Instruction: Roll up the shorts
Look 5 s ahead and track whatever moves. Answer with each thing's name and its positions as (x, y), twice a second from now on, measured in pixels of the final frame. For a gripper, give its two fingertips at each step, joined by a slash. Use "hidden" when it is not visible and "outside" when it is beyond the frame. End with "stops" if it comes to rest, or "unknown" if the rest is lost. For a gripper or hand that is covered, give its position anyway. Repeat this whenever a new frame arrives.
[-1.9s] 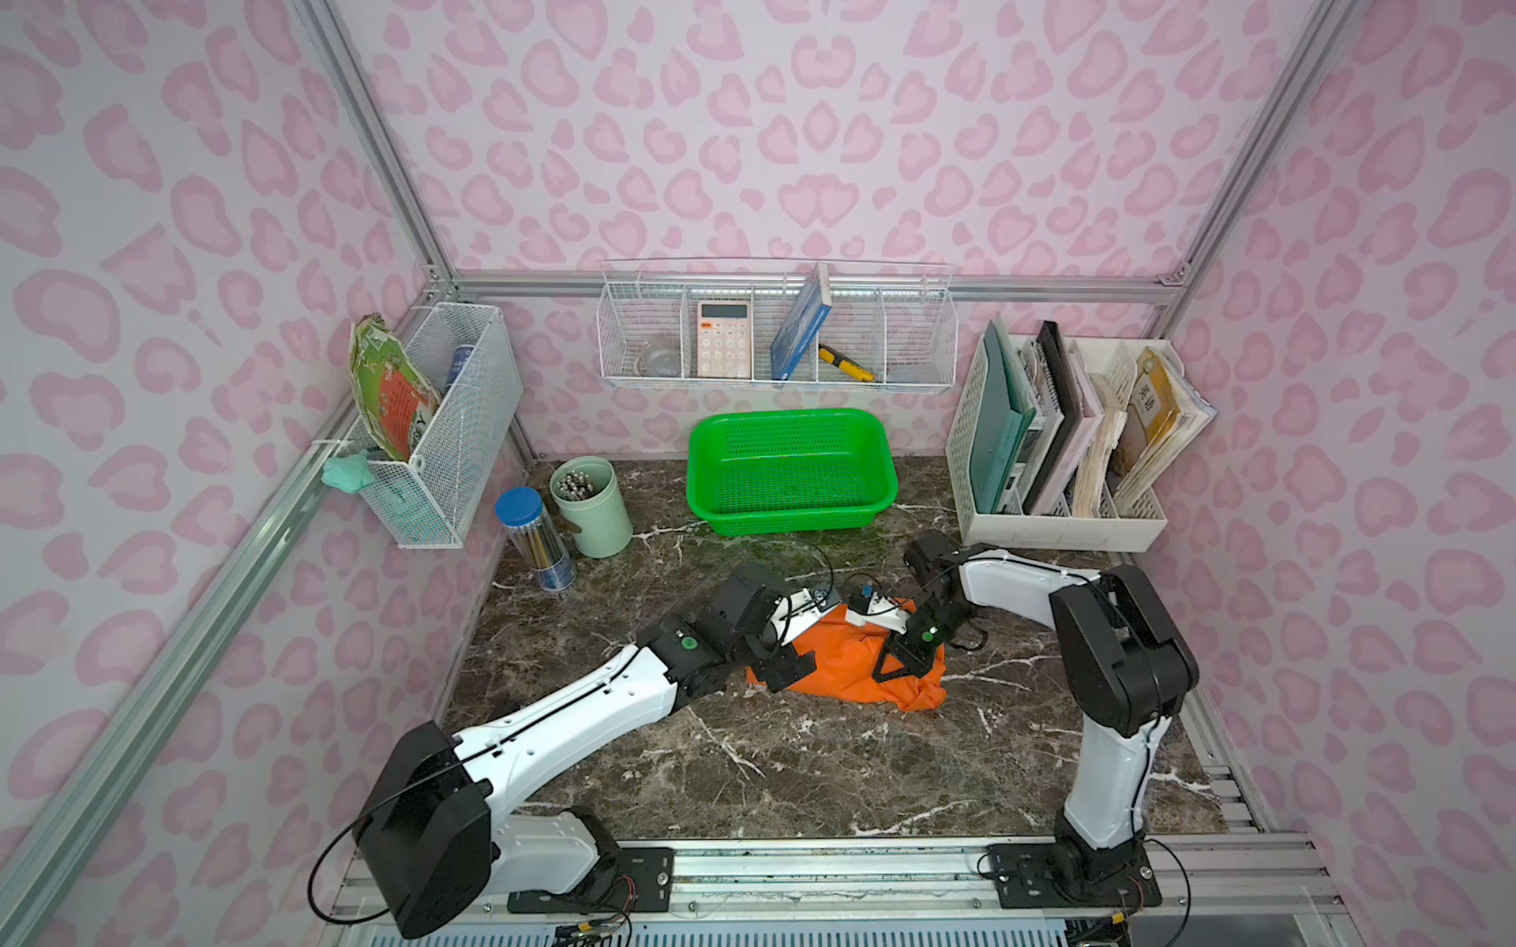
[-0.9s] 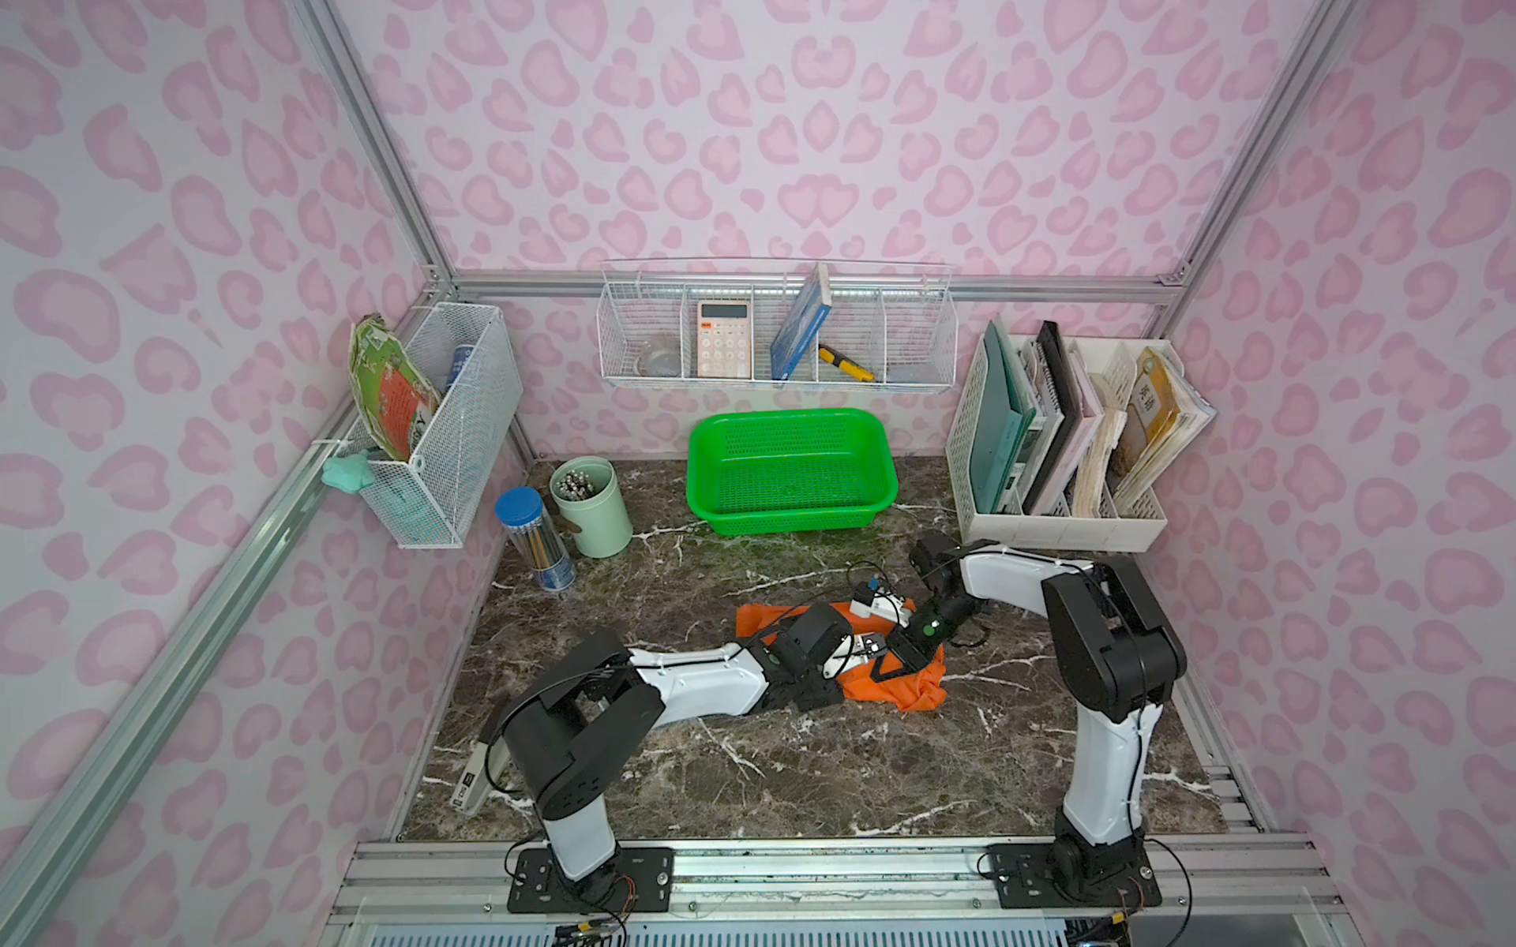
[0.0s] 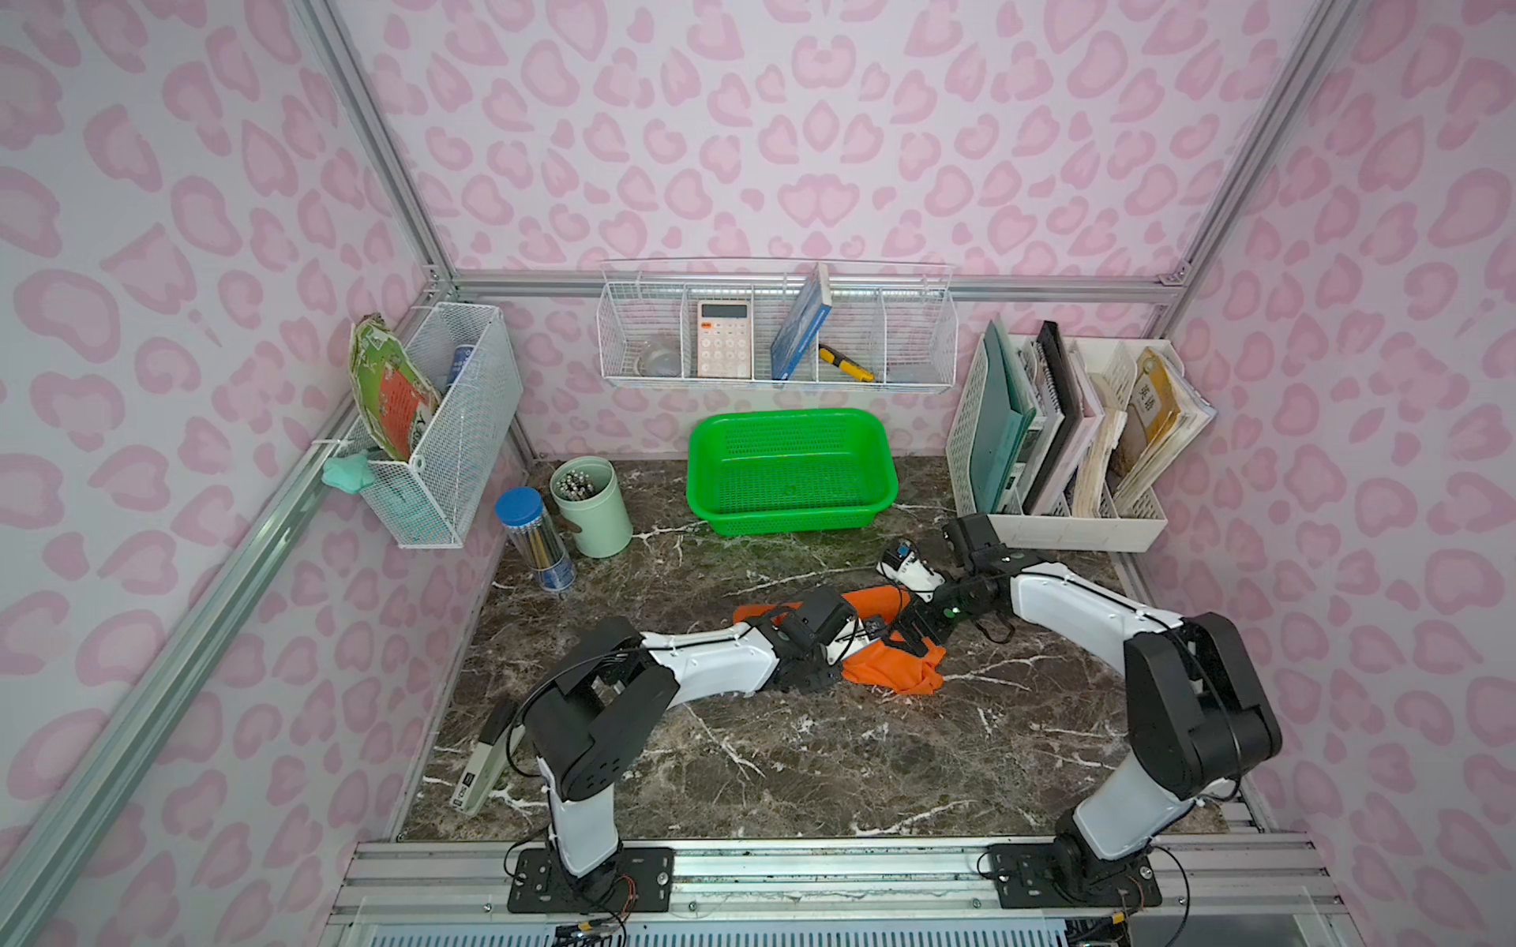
orange shorts: (846, 644) (827, 646) (820, 645) (810, 649) stops
robot's left gripper: (822, 647)/(826, 657) (804, 648)/(809, 657) (805, 652)/(811, 660) (804, 658)/(810, 663) (804, 664)/(810, 670) (802, 661)/(810, 670) (774, 607)/(803, 645) (755, 613)/(788, 663) (779, 638)/(803, 694) (784, 650)/(803, 696) (794, 666)/(797, 672)
robot's right gripper: (885, 640)/(913, 604) (906, 619)/(945, 579) (887, 667)/(910, 607) (873, 697)/(878, 634) (872, 672)/(876, 613) (866, 656)/(866, 651) (870, 664)/(871, 658) stops

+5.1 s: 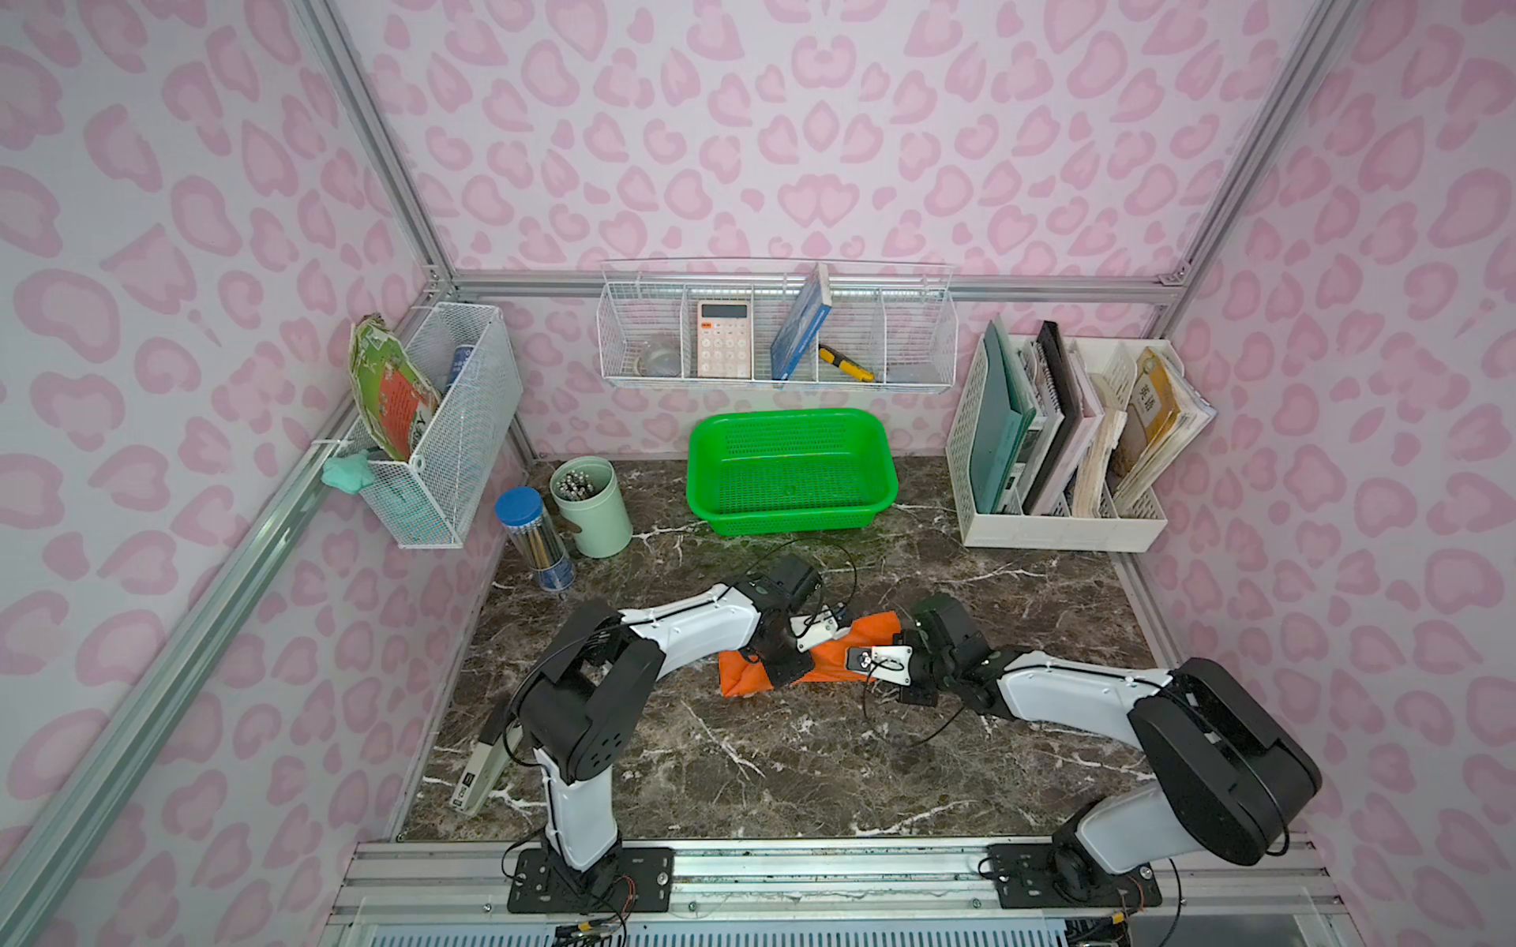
orange shorts: (812, 656) (810, 649) (808, 606) (820, 489) (807, 438) (789, 461) (791, 492) stops
robot's left gripper: (794, 666)/(797, 671) (789, 650)/(793, 658) (785, 601)/(790, 609) (772, 468)/(778, 476) (760, 427)/(766, 435) (750, 459)/(756, 466) (752, 465)/(776, 500) (750, 463)/(779, 504) (739, 419)/(781, 457) (647, 480)/(707, 491) (593, 555)/(652, 549)
robot's right gripper: (881, 666)/(882, 661) (878, 657)/(879, 652) (873, 604)/(875, 599) (863, 494)/(865, 489) (851, 437)/(853, 433) (830, 452)/(832, 446) (837, 495)/(848, 452) (838, 503)/(847, 451) (820, 493)/(834, 436) (925, 502)/(977, 468) (976, 551)/(1034, 541)

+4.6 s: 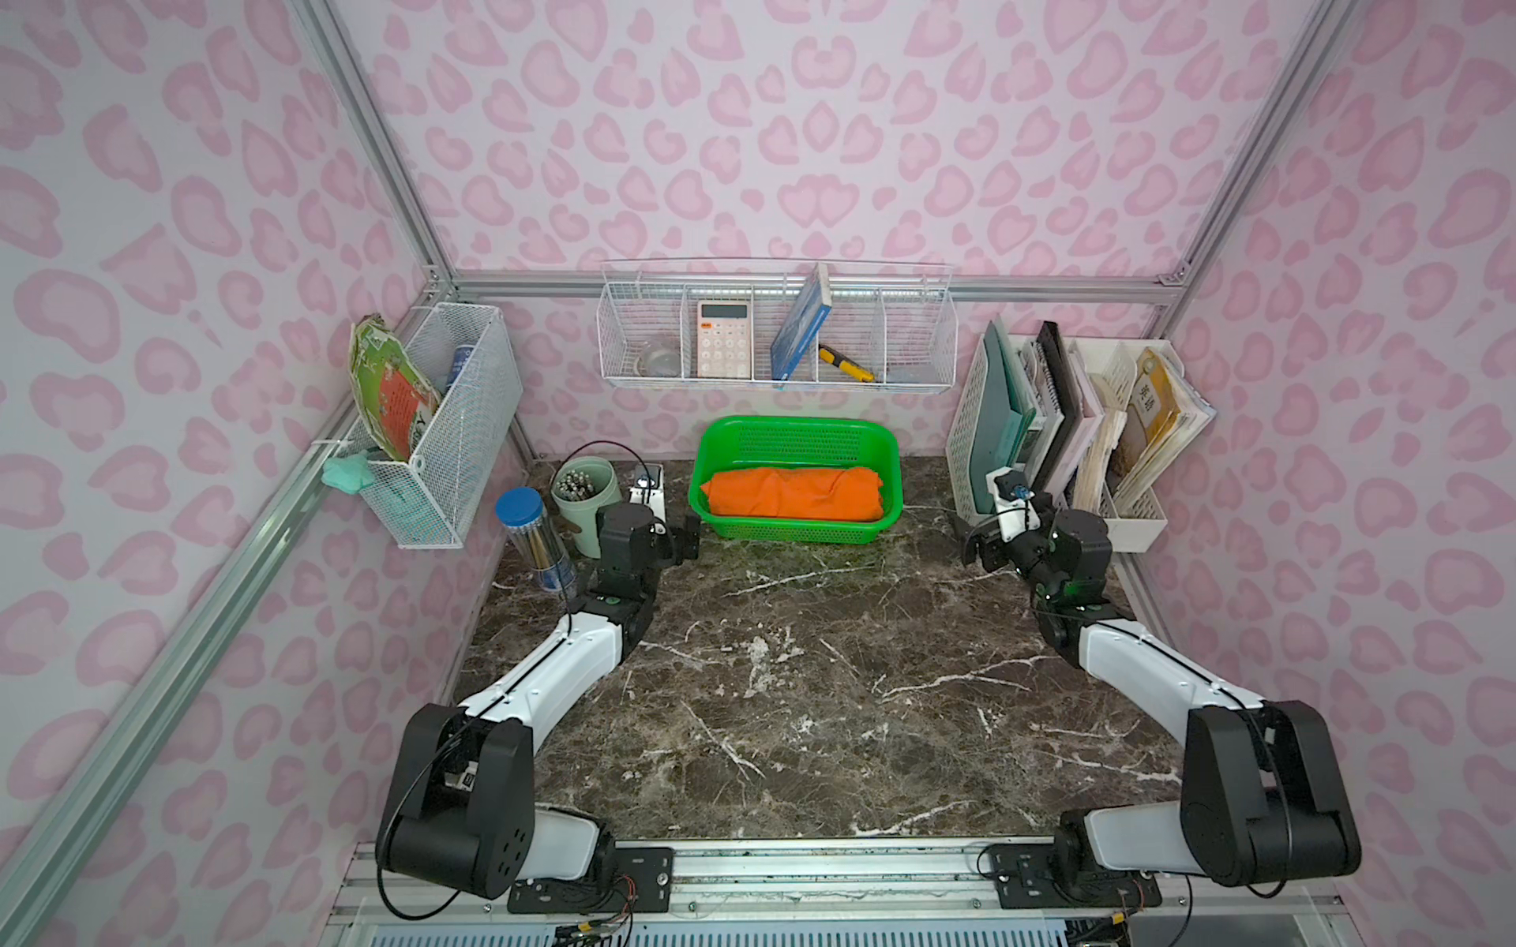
robot's left gripper: (627, 503)/(689, 509) (593, 548)/(653, 543) (590, 552)/(648, 544) (575, 565)/(635, 557) (573, 584)/(633, 573) (555, 608)/(613, 590) (561, 591)/(618, 573) stops
robot's right gripper: (952, 514)/(1008, 489) (982, 544)/(1041, 535) (985, 542)/(1044, 534) (987, 568)/(1046, 563) (997, 565)/(1058, 565) (999, 563)/(1061, 564) (999, 563)/(1062, 564) (1004, 579)/(1065, 579) (1007, 580)/(1069, 579) stops

